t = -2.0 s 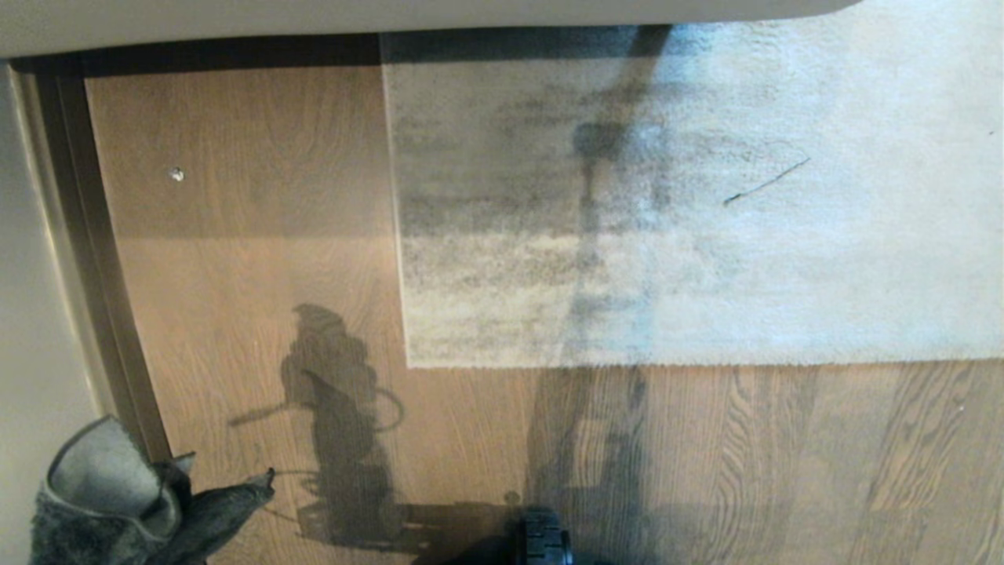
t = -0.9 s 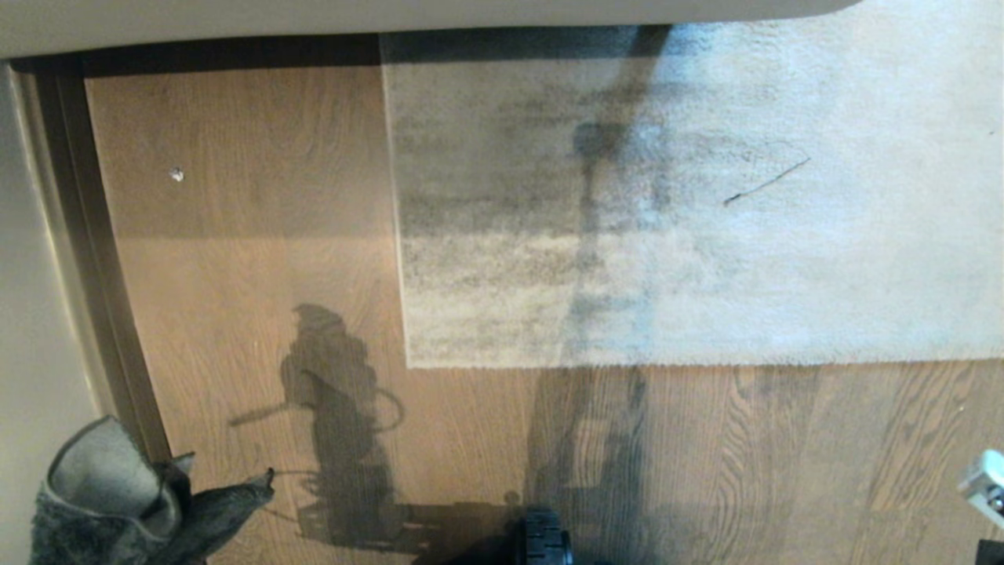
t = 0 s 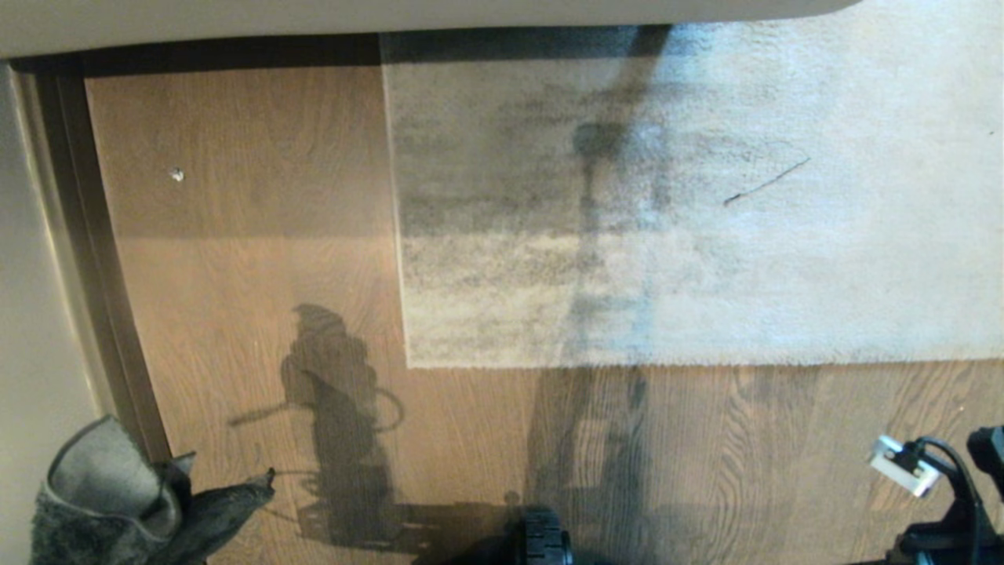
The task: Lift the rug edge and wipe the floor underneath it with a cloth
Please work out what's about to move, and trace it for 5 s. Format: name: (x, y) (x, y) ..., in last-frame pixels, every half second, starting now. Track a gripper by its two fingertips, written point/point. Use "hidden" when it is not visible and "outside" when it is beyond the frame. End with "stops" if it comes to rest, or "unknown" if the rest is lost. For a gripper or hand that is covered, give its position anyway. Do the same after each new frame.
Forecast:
robot's right gripper: outside (717, 464)/(718, 464) (660, 437)/(662, 437) (628, 440)/(657, 437) (611, 449)/(666, 461) (574, 435)/(632, 459) (564, 437)/(622, 459) (565, 406)/(622, 428) (559, 371)/(612, 396) (548, 344)/(598, 372) (532, 340)/(582, 367)

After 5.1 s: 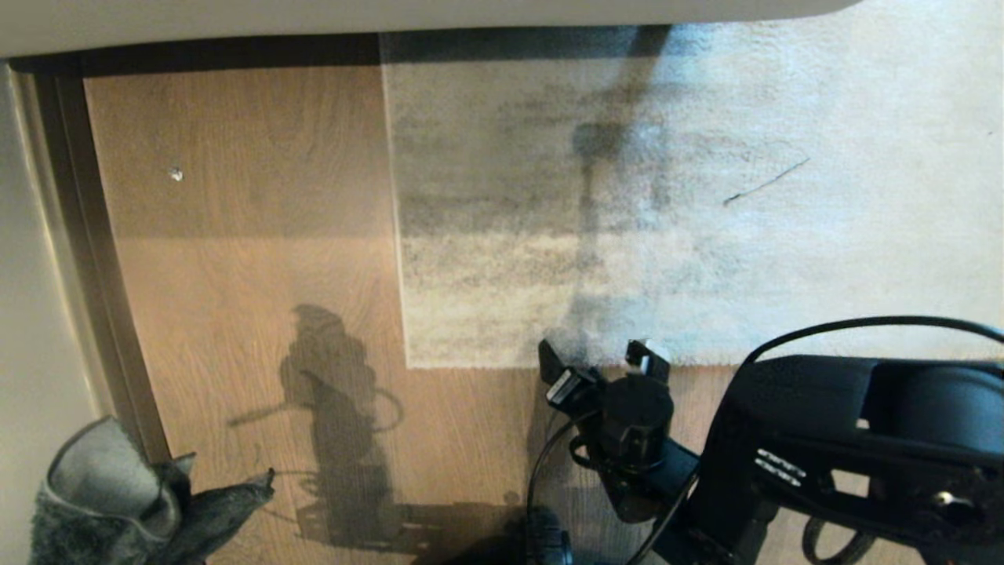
robot's right gripper: (524, 345)/(574, 371) (504, 360)/(556, 383) (491, 358)/(542, 381) (487, 354)/(537, 377) (490, 344)/(539, 368) (492, 327)/(542, 351) (493, 303)/(545, 328) (490, 283)/(548, 308) (492, 281)/(556, 302) (508, 240)/(572, 265) (514, 246)/(573, 274)

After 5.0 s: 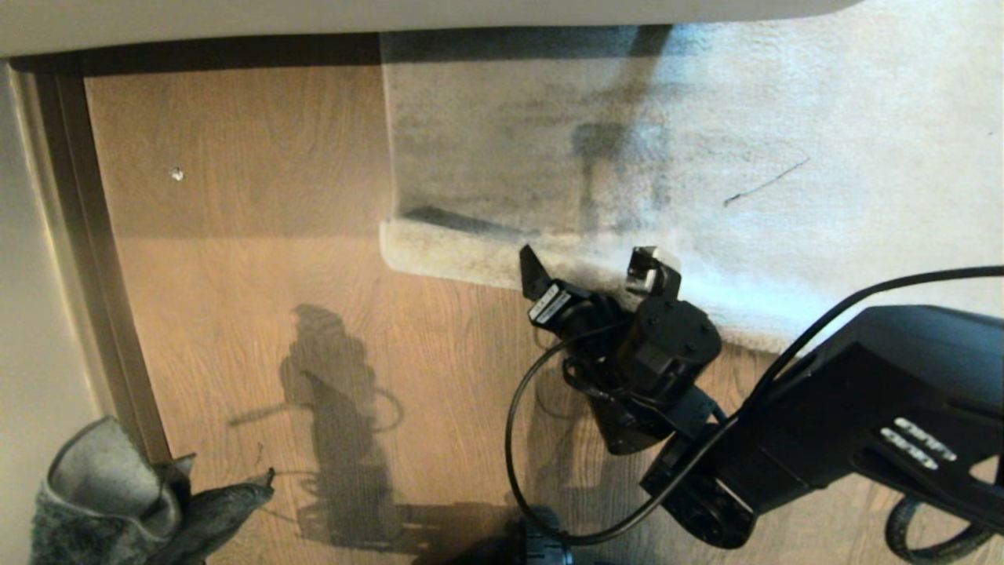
grey and cream rug: (711, 177) (711, 179) (711, 177) (706, 184) (706, 185) (707, 184) (719, 175) (729, 167) (738, 160) (740, 158) (730, 164)
robot's right gripper: (514, 246)/(573, 274) (513, 237)/(553, 280) (466, 216)/(503, 264) (435, 254)/(476, 295) (421, 273)/(463, 310) (452, 245)/(488, 284) (495, 189)/(528, 235) (505, 204)/(544, 247) (519, 159)/(557, 208) (539, 80)/(575, 145) (490, 151)/(531, 210)

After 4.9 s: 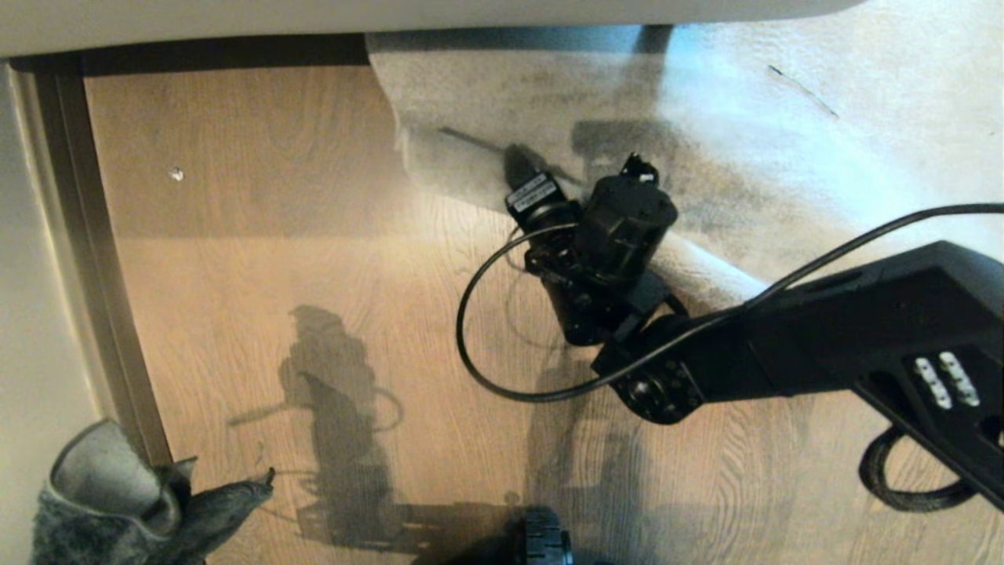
grey and cream rug: (734, 162) (706, 182) (700, 188) stops
robot's right gripper: (499, 139)/(539, 198) (449, 244)/(493, 297) (456, 311)/(498, 360) (465, 357)/(513, 400) (511, 368)/(569, 401) (529, 345)/(585, 378) (507, 350)/(562, 382) (482, 354)/(533, 385) (479, 384)/(530, 411) (482, 340)/(530, 368) (478, 327)/(525, 355)

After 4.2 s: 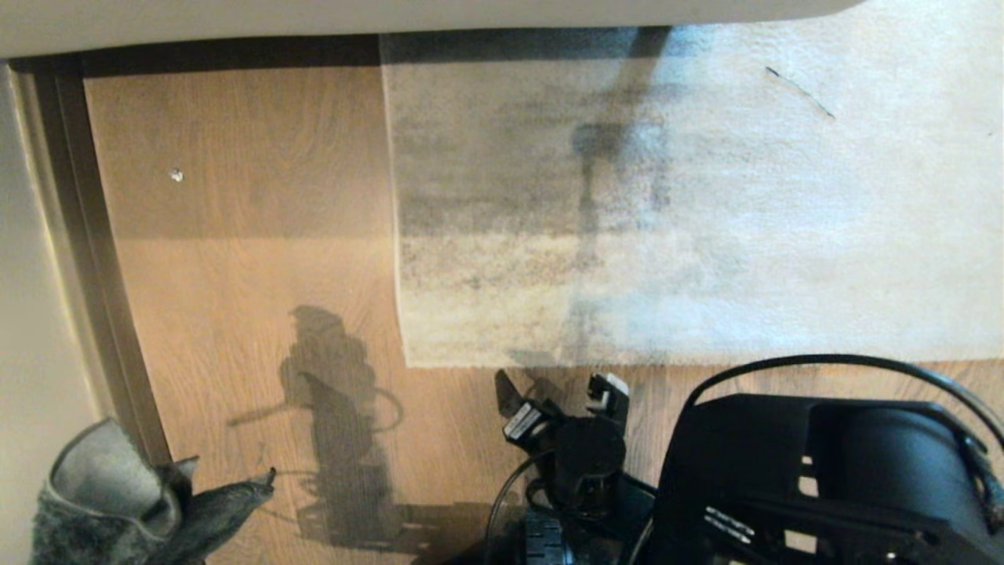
grey and cream rug: (700, 191) (700, 191) (700, 191) (700, 191) (700, 191) (700, 191) (705, 186) (717, 177) (726, 170) (734, 166) (740, 162)
robot's right gripper: (480, 370)/(529, 398) (480, 328)/(527, 357) (475, 333)/(523, 361) (465, 355)/(516, 380) (457, 351)/(507, 376) (464, 327)/(512, 353) (464, 302)/(513, 329) (469, 250)/(520, 283) (495, 211)/(547, 246) (535, 168)/(585, 203) (548, 146)/(597, 185)

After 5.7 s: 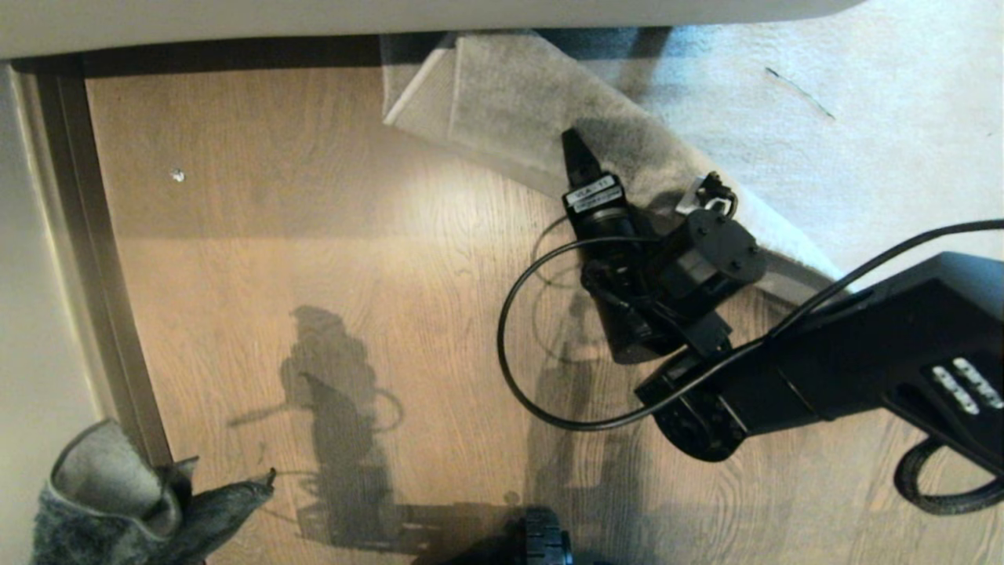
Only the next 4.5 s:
grey and cream rug: (742, 160) (739, 162) (731, 167) (723, 172) (717, 176) (717, 176) (717, 174) (724, 170) (732, 164) (739, 160)
robot's right gripper: (551, 129)/(574, 193) (516, 96)/(538, 171) (469, 131)/(499, 201) (431, 170)/(468, 234) (424, 190)/(468, 247) (439, 214)/(459, 239) (447, 221)/(453, 228) (463, 206)/(468, 214) (498, 152)/(501, 163) (543, 94)/(545, 108)

